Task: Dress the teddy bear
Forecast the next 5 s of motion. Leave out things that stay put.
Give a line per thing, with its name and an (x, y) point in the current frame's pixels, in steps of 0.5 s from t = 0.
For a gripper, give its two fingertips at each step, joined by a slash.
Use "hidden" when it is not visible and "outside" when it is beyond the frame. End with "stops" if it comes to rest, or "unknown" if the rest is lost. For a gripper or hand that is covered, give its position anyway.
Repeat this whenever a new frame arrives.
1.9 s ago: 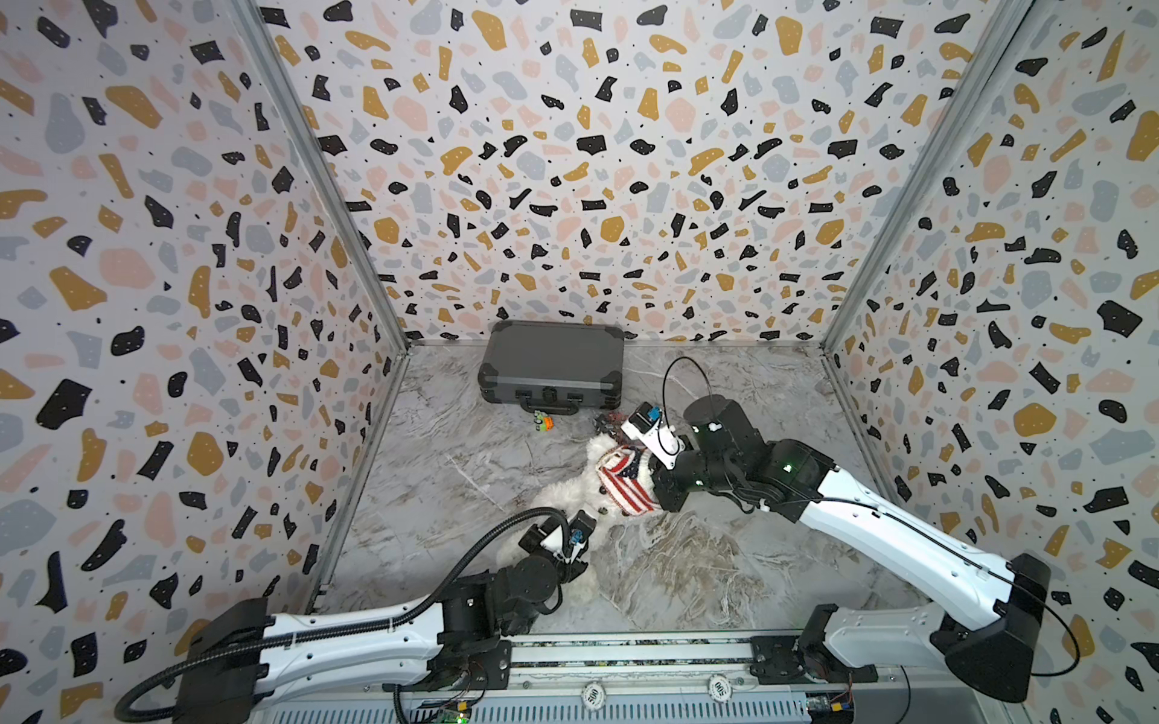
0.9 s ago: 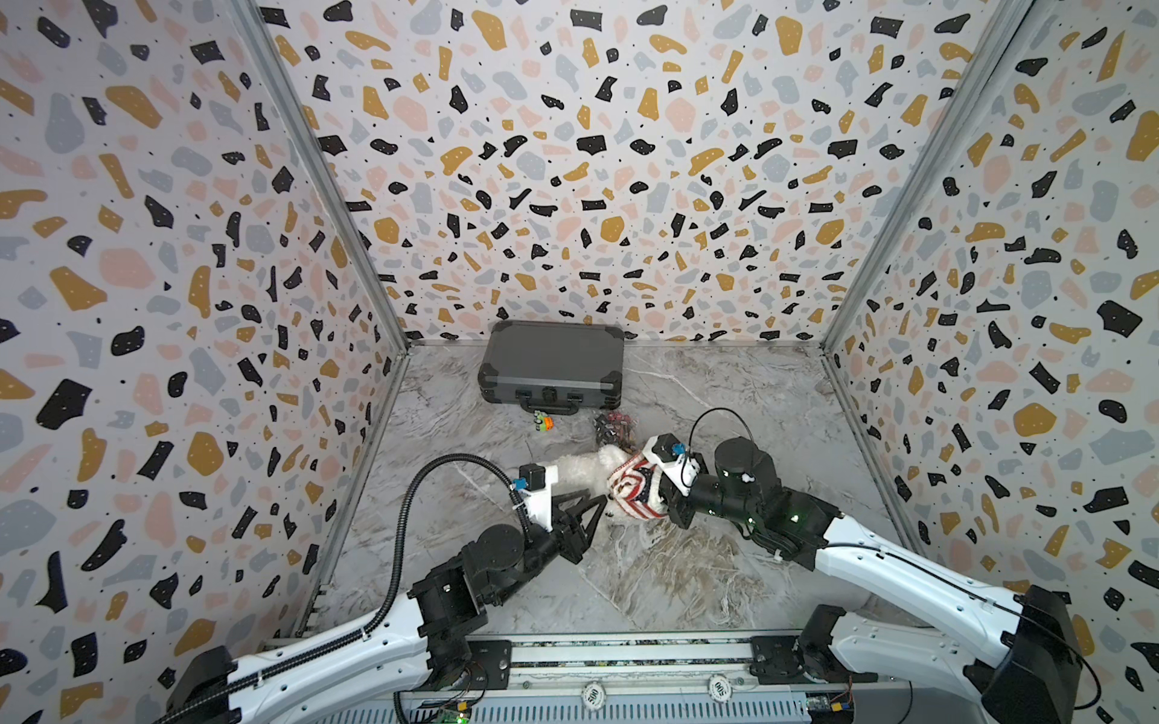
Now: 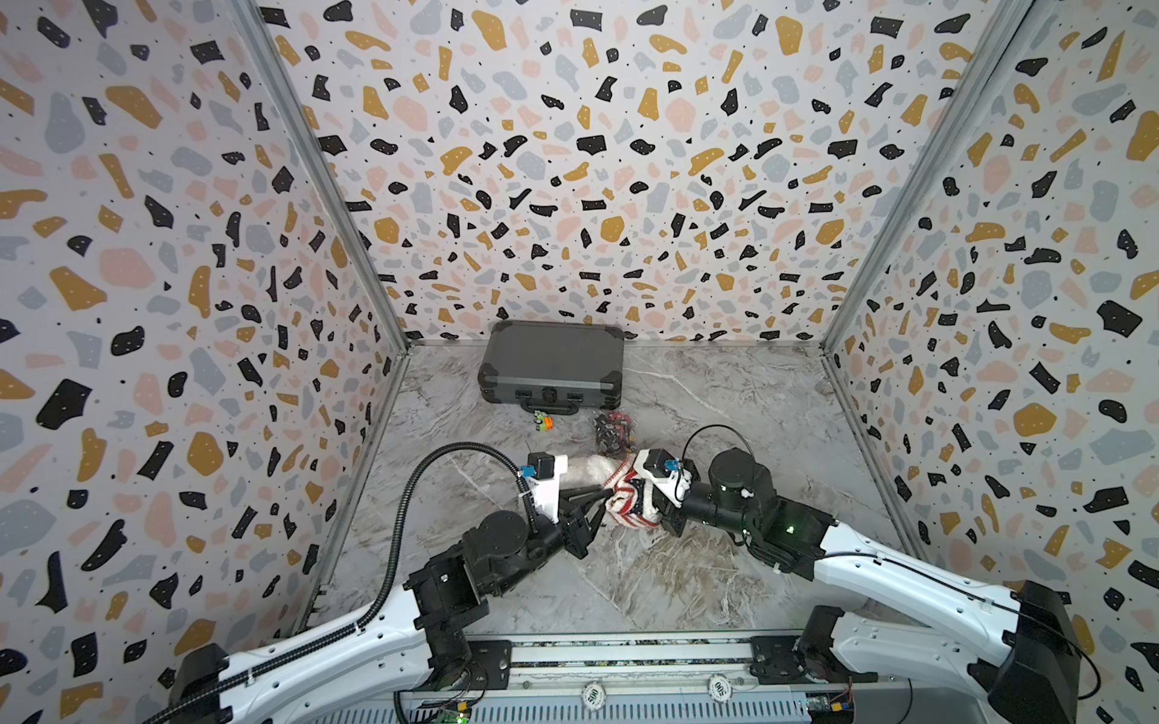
robot's left gripper: (602, 488)/(611, 492) (605, 492)/(606, 492) (590, 485)/(590, 485) (569, 474)/(569, 474) (576, 494)/(576, 494) (575, 504)/(575, 504) (596, 513)/(596, 513) (591, 507)/(591, 507) (598, 513)/(598, 513) (588, 505)/(588, 505) (598, 499)/(598, 499)
robot's right gripper: (626, 486)/(627, 484) (624, 490)/(624, 487) (623, 492)/(624, 490) (622, 508)/(623, 505) (629, 508)/(630, 505) (634, 513)/(635, 510) (636, 506)/(638, 503) (646, 497)/(648, 495) (645, 495)/(647, 493) (652, 486)/(654, 484) (642, 478)/(644, 476)

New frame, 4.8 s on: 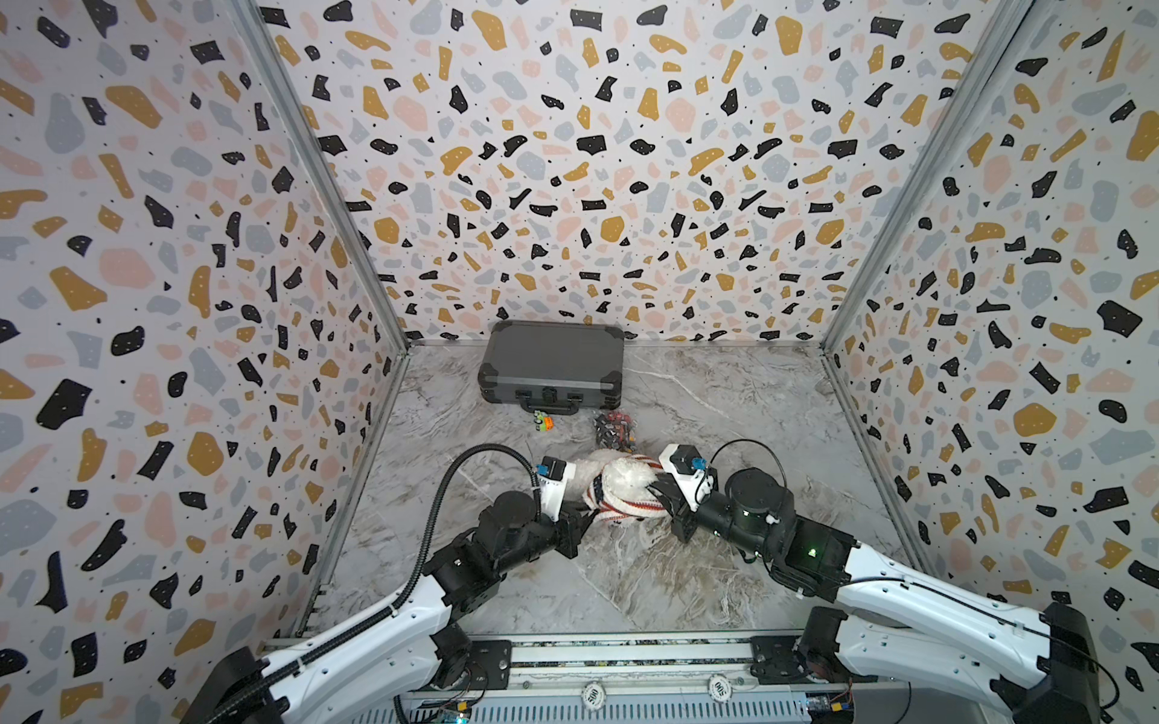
white teddy bear: (616, 483) (616, 476) (625, 475) (633, 477) (635, 479) (639, 474) (645, 466) stops
red and white striped sweater: (627, 492) (625, 481) (631, 474) (637, 474) (639, 474) (642, 469) (645, 462) stops
robot's left gripper: (600, 509)/(600, 509) (586, 487)/(589, 488) (598, 482)/(620, 490) (624, 478)/(636, 479) (628, 477)/(641, 478) (628, 483)/(638, 484) (649, 482)/(655, 483) (659, 475)/(665, 476) stops
robot's right gripper: (645, 479)/(646, 477) (646, 472)/(647, 471) (659, 467)/(661, 466) (661, 475)/(662, 475) (659, 480)/(661, 480) (671, 473)/(672, 472) stops

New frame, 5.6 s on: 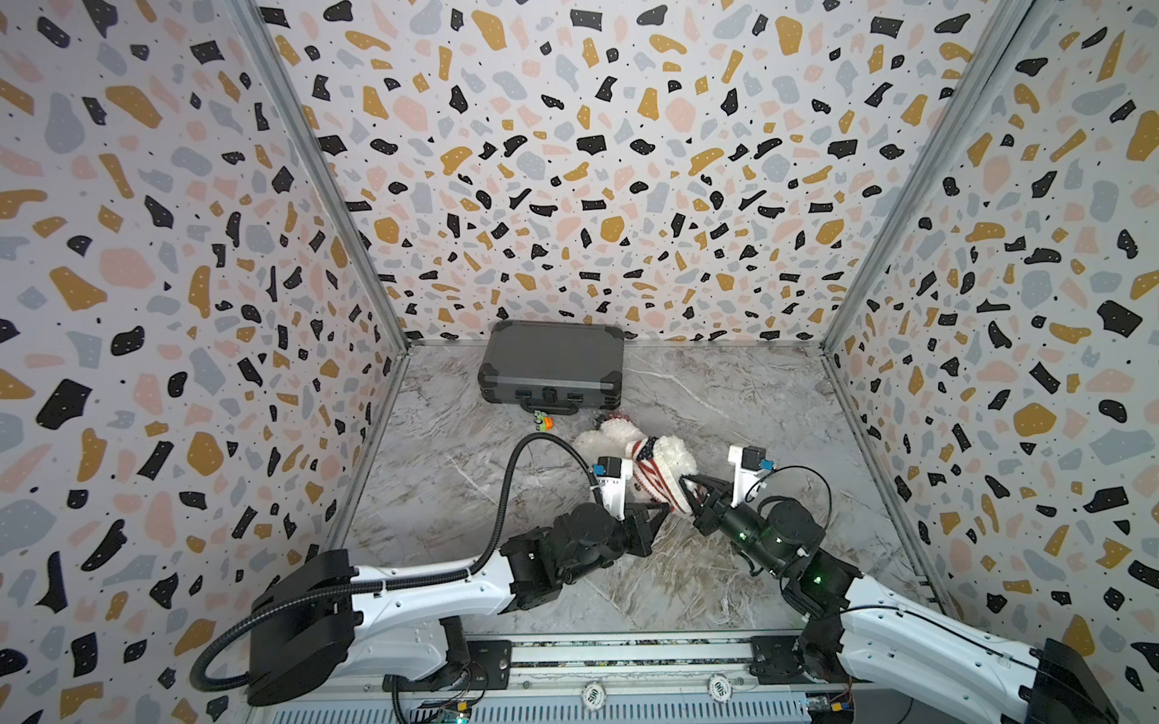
white teddy bear: (637, 462) (637, 467) (637, 469) (634, 473) (632, 478) (630, 484) (629, 487) (632, 487) (632, 484) (638, 463) (645, 460)
red and white striped sweater: (654, 472) (652, 483) (648, 483) (641, 488) (640, 494) (641, 501) (642, 505) (643, 505) (643, 502) (654, 473) (661, 466)
robot's left gripper: (670, 508)/(670, 508) (640, 521)/(640, 521) (637, 511)/(637, 511) (624, 515)/(624, 515) (624, 509)/(630, 510) (603, 501)/(614, 505) (615, 492)/(618, 493) (630, 486)/(631, 486) (592, 495)/(600, 498) (618, 500)/(633, 504) (652, 497)/(663, 498)
robot's right gripper: (680, 473)/(681, 472) (681, 478)/(682, 477) (679, 481)/(680, 481) (676, 483)/(677, 482) (673, 486)/(674, 485) (670, 496)/(670, 494) (667, 498)/(668, 496) (667, 497)/(668, 495) (671, 493)/(672, 491) (681, 469)/(682, 469) (690, 467)/(691, 467)

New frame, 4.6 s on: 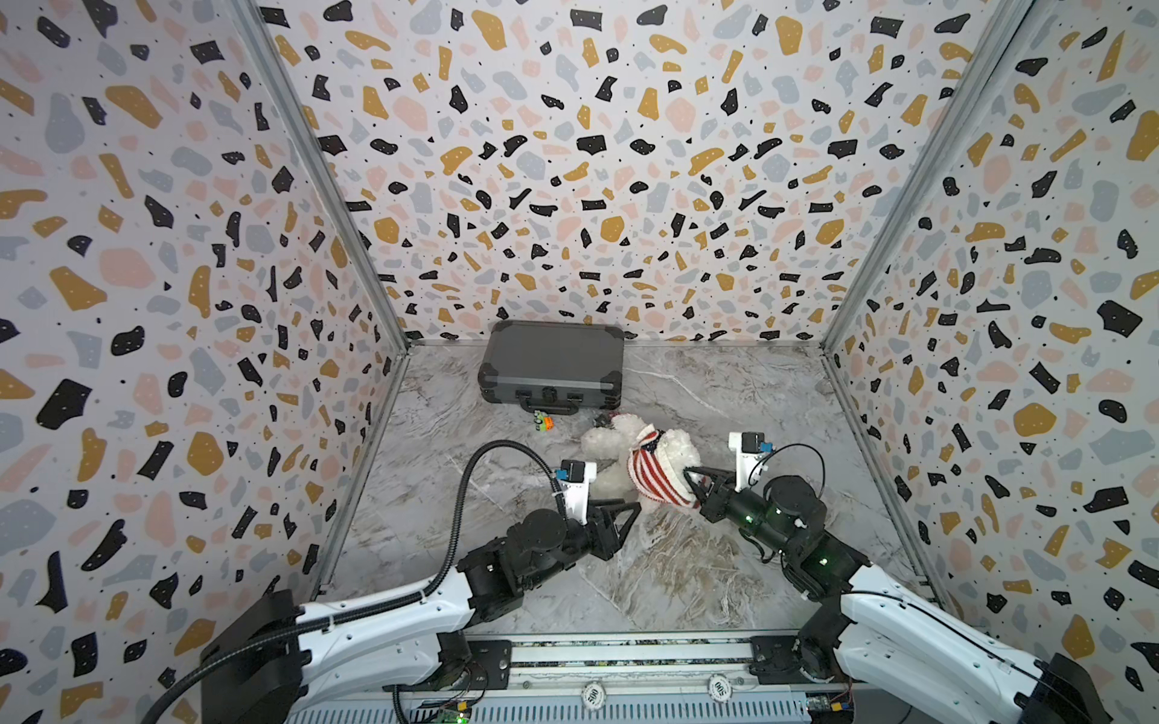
white teddy bear: (639, 460) (645, 460) (649, 461) (652, 466) (654, 473) (649, 472) (632, 477) (612, 487) stops
red and white striped sweater: (656, 469) (662, 465) (667, 463) (676, 474) (682, 487) (671, 491) (655, 490) (645, 489) stops
robot's left gripper: (625, 502)/(639, 506) (656, 495)/(667, 496) (671, 489)/(673, 489) (703, 510)/(703, 510) (714, 540)/(714, 540) (702, 547)/(704, 548) (655, 534)/(671, 541) (632, 482)/(655, 490) (625, 488)/(650, 496) (613, 493)/(641, 504) (610, 496)/(639, 511)
robot's right gripper: (683, 468)/(684, 468) (690, 467)/(691, 467) (690, 467)/(691, 467) (700, 473)/(701, 473) (706, 484)/(707, 485) (696, 483)/(697, 483) (675, 484)/(677, 482) (649, 496)/(650, 494) (644, 499)/(645, 497) stops

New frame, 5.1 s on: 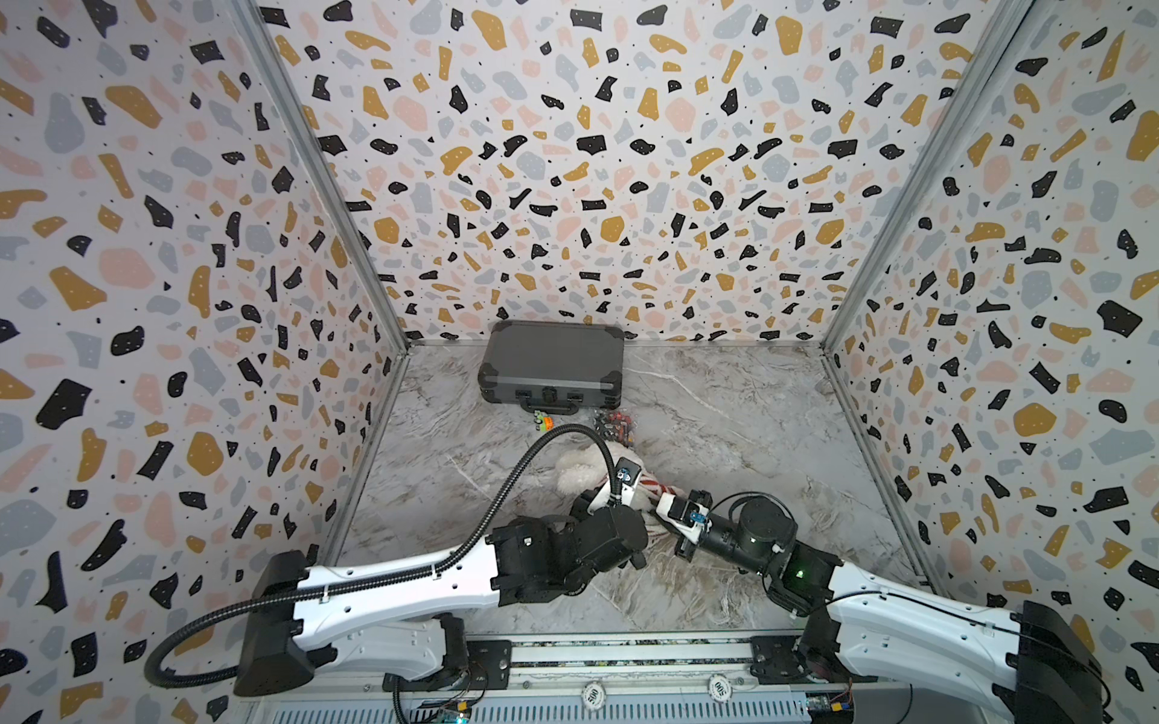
red and white striped sweater: (637, 496) (633, 496) (625, 493) (616, 489) (620, 491) (622, 493) (623, 494) (624, 495) (622, 494) (615, 492) (607, 491)
robot's left gripper: (608, 496)/(636, 512) (622, 504)/(627, 507) (586, 498)/(588, 499) (582, 495)/(584, 496) (591, 497)/(593, 498) stops
robot's right gripper: (639, 506)/(640, 503) (638, 507)/(639, 504) (664, 505)/(680, 475) (661, 518)/(669, 499) (650, 528)/(655, 510) (648, 511)/(651, 501) (650, 502)/(650, 502) (677, 480)/(677, 480) (670, 472)/(670, 472) (644, 488)/(644, 488) (637, 490)/(637, 490)

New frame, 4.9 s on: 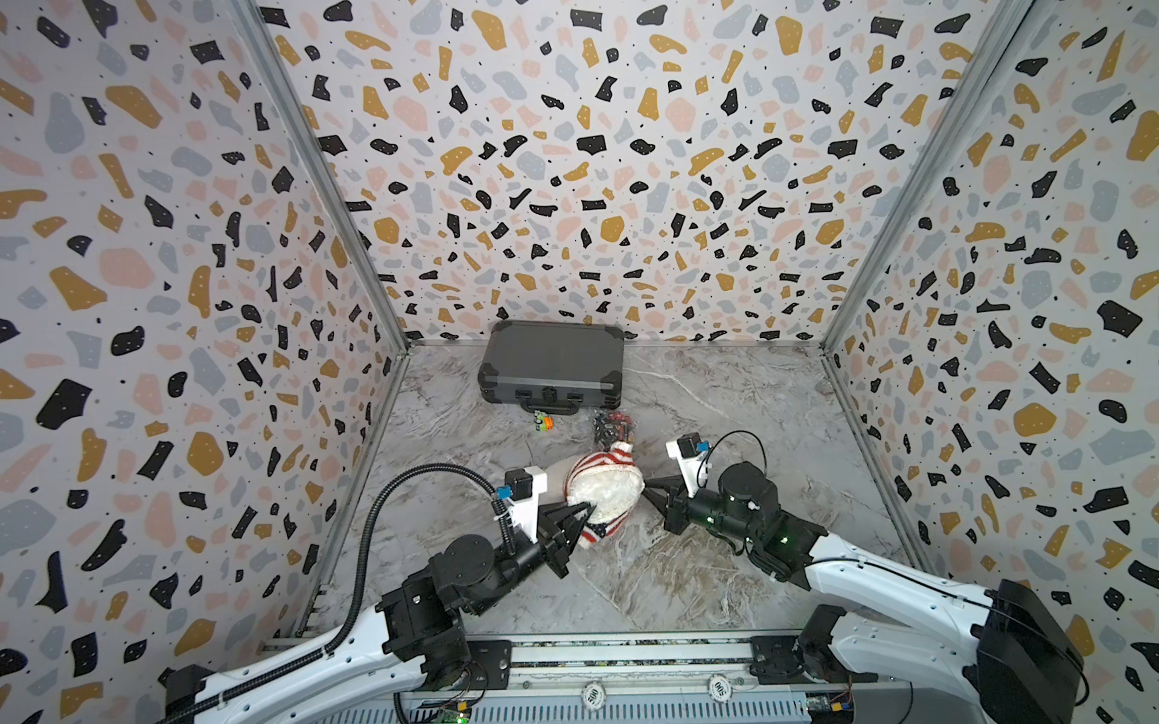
white teddy bear: (599, 492) (599, 494) (592, 492) (601, 496) (598, 496) (596, 497) (597, 498) (600, 497) (612, 498) (615, 509) (619, 510)
red and white striped sweater: (607, 491) (607, 494) (598, 494) (610, 492) (610, 492) (612, 494) (613, 495) (617, 497) (628, 503) (629, 512) (636, 512)
robot's left gripper: (592, 501)/(594, 503) (593, 501)/(594, 502) (590, 504)/(591, 505) (587, 506)/(589, 508) (587, 507)/(589, 508) (594, 515)/(596, 516) (597, 518)/(599, 520) (583, 506)/(604, 523) (570, 509)/(583, 515) (589, 518)/(598, 522) (609, 521)/(618, 526)
robot's right gripper: (639, 485)/(639, 485) (622, 501)/(622, 501) (627, 496)/(627, 496) (642, 504)/(650, 494) (633, 529)/(649, 495) (607, 526)/(616, 500) (606, 512)/(612, 495) (616, 496)/(617, 494) (634, 499)/(635, 497) (640, 506)/(641, 504) (644, 505)/(644, 503)

